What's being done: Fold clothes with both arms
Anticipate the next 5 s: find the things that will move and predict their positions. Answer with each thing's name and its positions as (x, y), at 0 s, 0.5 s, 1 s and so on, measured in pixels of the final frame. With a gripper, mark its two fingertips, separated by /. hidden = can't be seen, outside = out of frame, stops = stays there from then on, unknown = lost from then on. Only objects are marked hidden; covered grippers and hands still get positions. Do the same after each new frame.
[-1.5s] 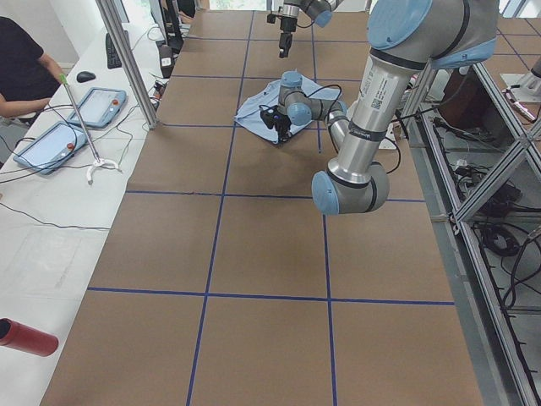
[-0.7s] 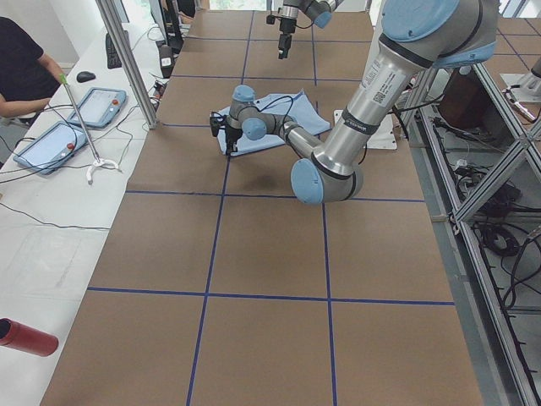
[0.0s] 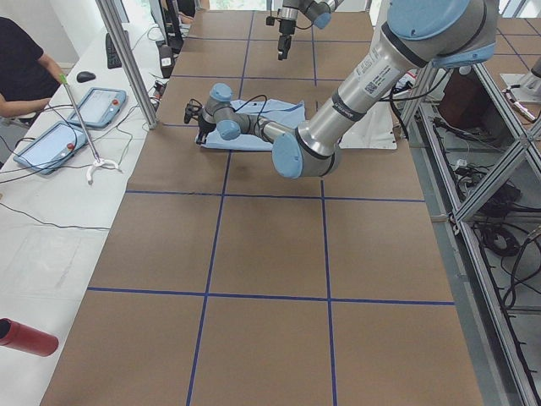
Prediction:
robot's left gripper: (199, 143)/(199, 143) (194, 147)/(195, 143) (189, 149)/(193, 135) (196, 152)/(202, 137) (206, 155)/(212, 140) stops
robot's right gripper: (281, 61)/(285, 60) (278, 63)/(282, 62) (277, 68)/(280, 66) (278, 82)/(278, 76) (287, 100)/(283, 91) (298, 113)/(290, 102) (299, 113)/(292, 105) (298, 112)/(292, 105) (298, 111)/(294, 106) stops

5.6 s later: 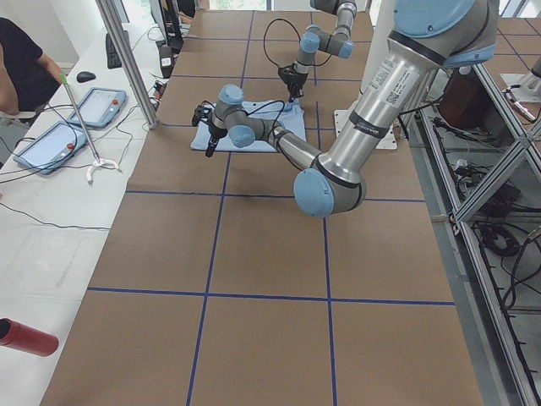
robot's left gripper: (208, 156)/(215, 140) (208, 157)/(215, 141) (208, 155)/(214, 140) (212, 153)/(218, 137) (246, 144)/(244, 126) (291, 140)/(283, 125) (311, 148)/(301, 135) (314, 147)/(306, 136) stops
robot's right gripper: (291, 102)/(291, 102) (301, 93)/(301, 93) (292, 92)/(289, 85) (280, 87)/(277, 77) (285, 84)/(284, 76) stops

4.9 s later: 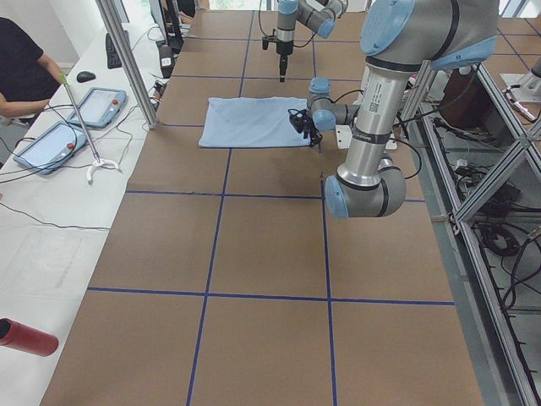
robot's left gripper: (311, 146)/(306, 138) (310, 144)/(307, 140) (309, 140)/(309, 139) (310, 136)/(310, 135) stops
robot's right gripper: (283, 83)/(283, 75) (282, 83)/(283, 74) (282, 83)/(283, 75) (291, 92)/(296, 84) (301, 104)/(308, 95) (301, 108)/(309, 98) (302, 108)/(309, 99) (302, 109)/(309, 100) (304, 108)/(308, 103) (305, 107)/(307, 104) (303, 108)/(309, 99)

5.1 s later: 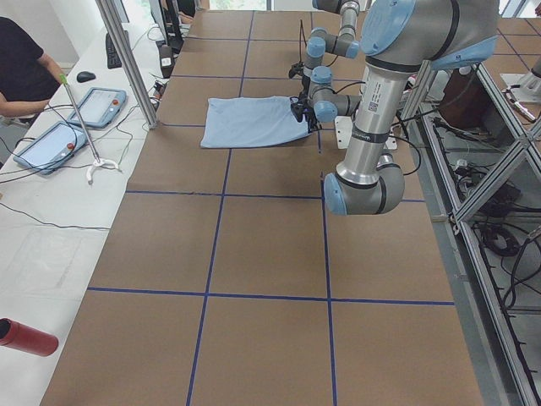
light blue garment: (255, 122) (255, 122) (255, 122) (255, 122) (255, 122) (256, 121) (257, 121) (265, 121) (274, 121) (271, 122) (268, 123)
robot's left gripper: (310, 132)/(309, 132) (310, 132)/(310, 131) (310, 132)/(309, 131) (310, 132)/(309, 132) (309, 133)/(309, 132) (309, 133)/(309, 132) (310, 133)/(310, 132) (316, 127)/(315, 126) (330, 121)/(329, 120) (325, 121)/(325, 120) (293, 123)/(292, 122)
robot's right gripper: (302, 108)/(310, 99) (302, 108)/(310, 98) (302, 109)/(310, 99) (303, 109)/(309, 101) (304, 108)/(308, 103) (305, 106)/(306, 105) (305, 103)/(305, 103) (310, 101)/(311, 100) (327, 94)/(327, 93) (315, 95)/(316, 94) (290, 94)/(290, 93)

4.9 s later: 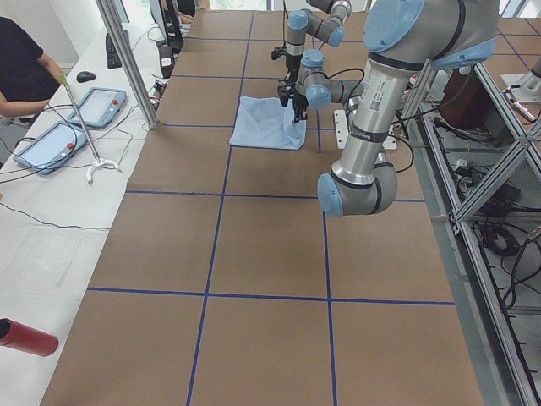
robot's left gripper: (297, 122)/(297, 121) (277, 126)/(277, 126) (262, 124)/(262, 123) (232, 137)/(231, 132) (225, 143)/(224, 127) (228, 142)/(227, 125) (230, 140)/(230, 123) (230, 138)/(230, 121) (231, 136)/(230, 119) (226, 143)/(228, 125) (198, 175)/(207, 158)
robot's right gripper: (293, 94)/(294, 93) (277, 96)/(278, 96) (264, 97)/(265, 96) (235, 97)/(238, 95) (224, 92)/(233, 85) (235, 100)/(243, 91) (245, 106)/(251, 95) (244, 101)/(248, 89) (239, 95)/(242, 82) (226, 71)/(229, 60) (230, 36)/(231, 27)

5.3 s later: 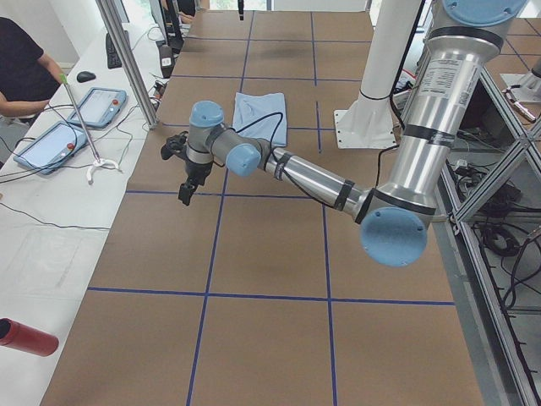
robot's left gripper: (186, 206)/(200, 189) (179, 253)/(200, 233) (201, 295)/(222, 272) (215, 291)/(230, 265) (227, 288)/(238, 260) (230, 291)/(241, 263) (231, 291)/(240, 263) (233, 289)/(236, 260) stops
robot's right gripper: (244, 20)/(244, 13) (260, 11)/(259, 6) stops

